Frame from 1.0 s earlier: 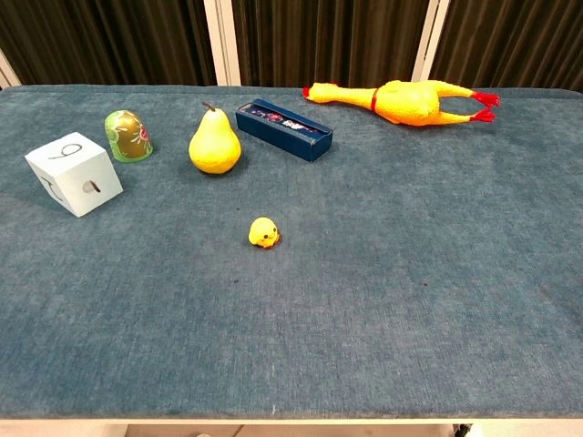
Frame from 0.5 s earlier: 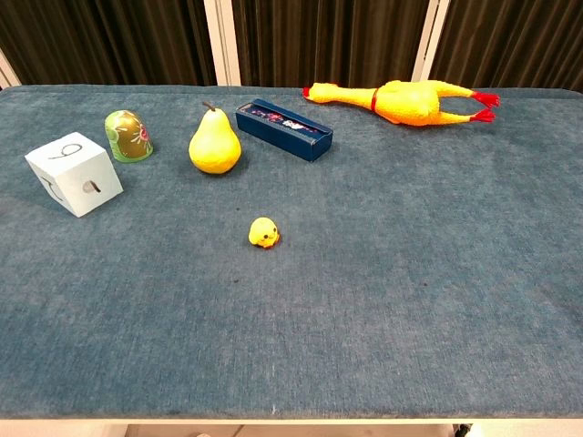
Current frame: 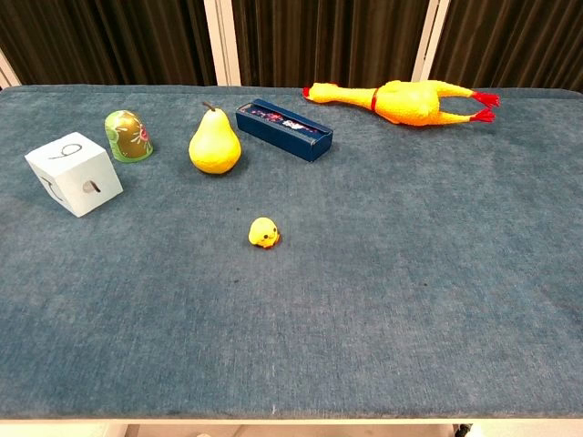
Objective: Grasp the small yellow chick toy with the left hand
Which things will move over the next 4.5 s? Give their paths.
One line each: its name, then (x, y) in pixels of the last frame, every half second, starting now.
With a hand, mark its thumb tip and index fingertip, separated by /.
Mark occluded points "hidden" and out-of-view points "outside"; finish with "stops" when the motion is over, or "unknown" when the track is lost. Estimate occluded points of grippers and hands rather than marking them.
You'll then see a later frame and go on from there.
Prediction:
small yellow chick toy: (264, 233) (264, 233) (264, 233) (264, 233) (264, 233) (264, 233) (266, 235) (265, 240) (256, 234) (240, 203)
left robot hand: outside outside (25, 275)/(87, 177) (118, 287)/(172, 202) (181, 279)/(228, 209) (216, 269)/(254, 218) (239, 259)/(270, 218) (257, 259)/(281, 229) (256, 248)/(273, 229) (237, 218)/(259, 200)

